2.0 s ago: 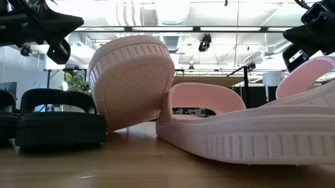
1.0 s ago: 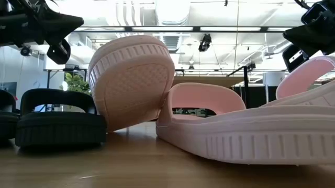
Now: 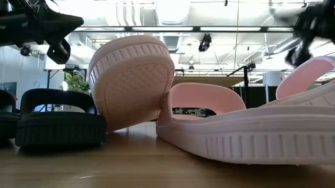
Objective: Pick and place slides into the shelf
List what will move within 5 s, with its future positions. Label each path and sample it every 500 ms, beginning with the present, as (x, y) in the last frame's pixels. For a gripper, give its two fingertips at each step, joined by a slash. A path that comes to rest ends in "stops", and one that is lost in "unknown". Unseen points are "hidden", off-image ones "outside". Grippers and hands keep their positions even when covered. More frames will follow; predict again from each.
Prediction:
robot's left gripper: (81, 26)/(81, 26) (81, 26)/(81, 26) outside outside outside outside (81, 11)/(81, 11) (76, 32)/(76, 32) (77, 35)/(77, 35) (74, 32)/(74, 32) (74, 32)/(74, 32)
robot's right gripper: (277, 8)/(277, 8) outside outside outside outside outside (217, 7)/(229, 19) (296, 18)/(307, 23) (276, 29)/(285, 34) (285, 23)/(291, 29) (288, 14)/(302, 21)

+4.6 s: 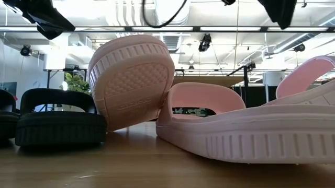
pink slide sandal: (310, 91) (310, 91) (309, 91) (307, 88) (301, 82) (254, 73) (207, 64) (169, 58) (172, 64) (172, 69) (171, 70)
robot's left gripper: (74, 32)/(74, 32) (74, 32)/(74, 32) (74, 32)/(74, 32) (74, 32)/(74, 32) (74, 32)/(74, 32) (76, 33)/(76, 33) (76, 33)/(76, 33) (88, 22)/(88, 22) (91, 25)/(91, 25) (93, 23)/(93, 23) (95, 2)/(95, 2)
robot's right gripper: (279, 21)/(286, 26) (289, 22)/(303, 30) (320, 51)/outside (322, 61)/outside (292, 58)/(293, 59) (231, 9)/(231, 9) (191, 29)/(191, 29) (176, 52)/(176, 53) (181, 62)/(182, 63) (180, 64)/(184, 69) (175, 65)/(178, 69)

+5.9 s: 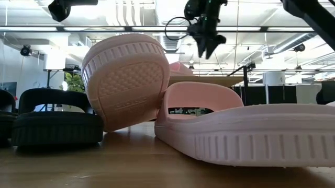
pink slide sandal: (170, 70) (168, 70) (166, 70) (159, 70) (152, 70) hidden hidden hidden hidden hidden hidden
robot's left gripper: (95, 1)/(95, 1) (95, 2)/(95, 2) (95, 2)/(95, 2) (96, 3)/(96, 3) (97, 6)/(97, 6) (97, 6)/(97, 6) (98, 8)/(98, 8) (100, 11)/(100, 11) (105, 16)/(105, 16) (105, 12)/(105, 12) (104, 13)/(104, 13)
robot's right gripper: (199, 58)/(205, 60) (197, 53)/(197, 54) (189, 75)/(189, 75) (178, 76)/(178, 76) (175, 71)/(175, 71) (202, 48)/(202, 48) (267, 33)/(267, 33) outside outside outside outside

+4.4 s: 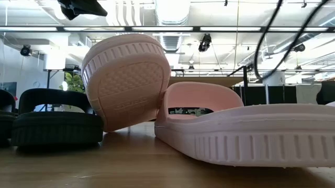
pink slide sandal: (332, 105) (332, 105) (332, 105) (331, 104) (330, 104) (330, 103) (300, 49) (223, 31) (199, 55) (190, 66) (190, 67)
robot's left gripper: (105, 12)/(105, 12) (105, 13)/(105, 13) (104, 19)/(104, 19) (105, 21)/(105, 21) (106, 22)/(106, 22) (107, 22)/(107, 22) (107, 20)/(107, 20) (107, 20)/(107, 20) (108, 20)/(108, 20) (116, 16)/(116, 16) (122, 14)/(122, 14)
robot's right gripper: outside outside outside outside outside outside (283, 60)/(283, 60) (212, 40)/(212, 40) (194, 65)/(194, 65) (191, 76)/(191, 76) (189, 77)/(191, 76)

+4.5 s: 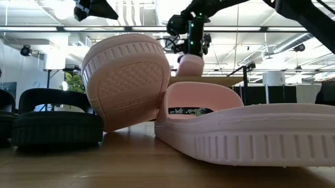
robot's left gripper: (116, 16)/(116, 16) (122, 14)/(122, 14) (130, 14)/(130, 14) (134, 44)/(134, 44) (141, 73)/(141, 73) (146, 71)/(146, 71) (141, 72)/(141, 72) (127, 25)/(127, 25) (104, 24)/(104, 24) (87, 4)/(87, 4) (80, 8)/(80, 8)
robot's right gripper: (191, 76)/(191, 76) (189, 77)/(191, 76) (192, 62)/(196, 61) (206, 46)/(211, 46) (207, 44)/(210, 44) (207, 46)/(211, 46) (216, 50)/(220, 49) (213, 34)/(213, 38) (224, 43)/(221, 45) (242, 44)/(236, 49) (229, 84)/(225, 82)

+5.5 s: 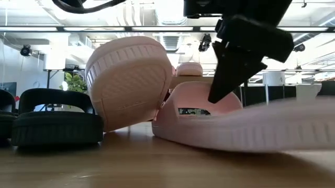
pink slide sandal: (244, 122) (232, 89) (243, 98) (248, 116) (247, 115) (247, 115) (247, 115) (249, 115) (253, 115) (256, 114) (256, 114)
pink slide sandal: (129, 83) (143, 109) (156, 120) (156, 120) (156, 120) (158, 119) (166, 119) (182, 118) (201, 118) (221, 118) (221, 118)
black slide sandal: (57, 119) (62, 118) stops
robot's left gripper: (80, 8)/(80, 8) (80, 9)/(80, 9) (83, 8)/(83, 8) (83, 7)/(83, 7) (77, 16)/(77, 16) (103, 61)/(103, 61) (107, 109)/(107, 109) (159, 118)/(159, 118) (156, 109)/(156, 109) (87, 50)/(87, 50) outside
robot's right gripper: (210, 100)/(212, 92) (205, 98)/(205, 98) (240, 93)/(241, 93) (241, 105)/(243, 99) (231, 75)/(236, 70) (228, 30)/(228, 30) (228, 37)/(228, 37) (227, 37)/(227, 37) (228, 38)/(228, 38) (191, 36)/(191, 36) (161, 36)/(161, 36)

